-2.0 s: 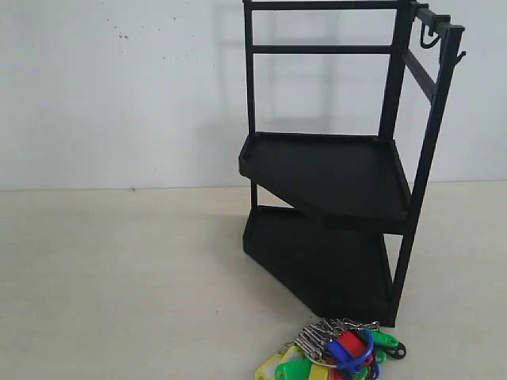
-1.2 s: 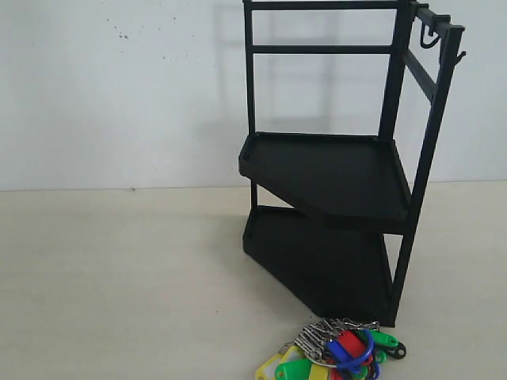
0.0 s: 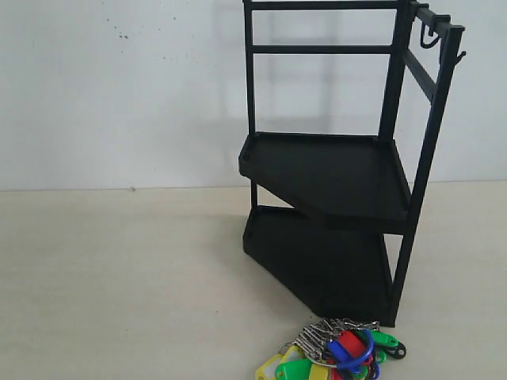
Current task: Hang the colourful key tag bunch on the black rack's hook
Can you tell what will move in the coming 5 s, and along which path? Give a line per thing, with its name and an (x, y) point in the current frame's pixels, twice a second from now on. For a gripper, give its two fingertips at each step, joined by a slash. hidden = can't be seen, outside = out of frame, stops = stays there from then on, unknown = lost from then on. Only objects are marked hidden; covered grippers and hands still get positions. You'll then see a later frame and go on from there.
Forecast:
colourful key tag bunch: (333, 354) (333, 354) (333, 354) (333, 354) (333, 354) (333, 354) (331, 354) (330, 347) (328, 318) (326, 289) (376, 272)
robot's right gripper: outside (489, 325)/(490, 325) (395, 352)/(395, 352) (347, 362)/(395, 374) (349, 360)/(377, 369) (344, 337)/(371, 348) (351, 347)/(377, 359) (362, 350)/(367, 352) (359, 305)/(363, 306) (364, 232)/(368, 232) (400, 200)/(404, 199)

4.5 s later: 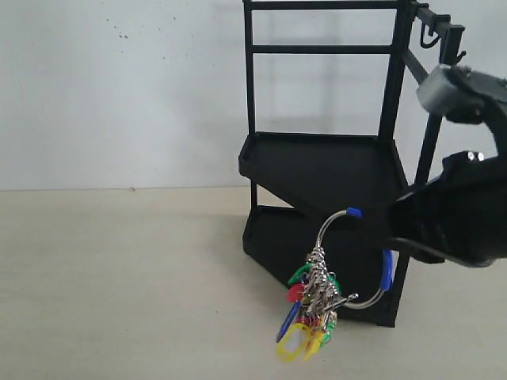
colourful key tag bunch: (326, 289) (376, 272) (425, 256) (455, 207) (471, 138) (437, 123) (429, 111) (423, 152) (421, 162) stops
robot's right gripper: (364, 232)/(368, 232) (400, 200)/(404, 199) (452, 192)/(457, 192) outside outside (478, 43)/(483, 43) (465, 34)/(470, 33) (444, 24)/(483, 24) (491, 28)/outside outside outside

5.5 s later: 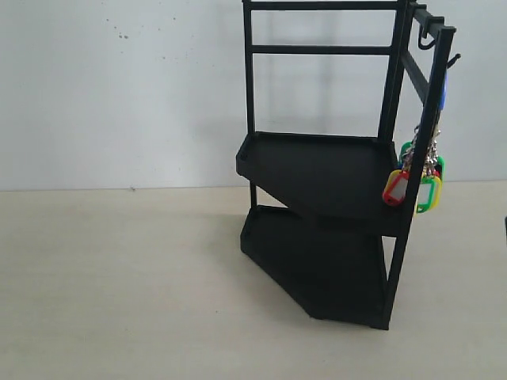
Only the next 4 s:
robot's right gripper: outside (456, 306)/(456, 307) outside outside outside outside outside stops

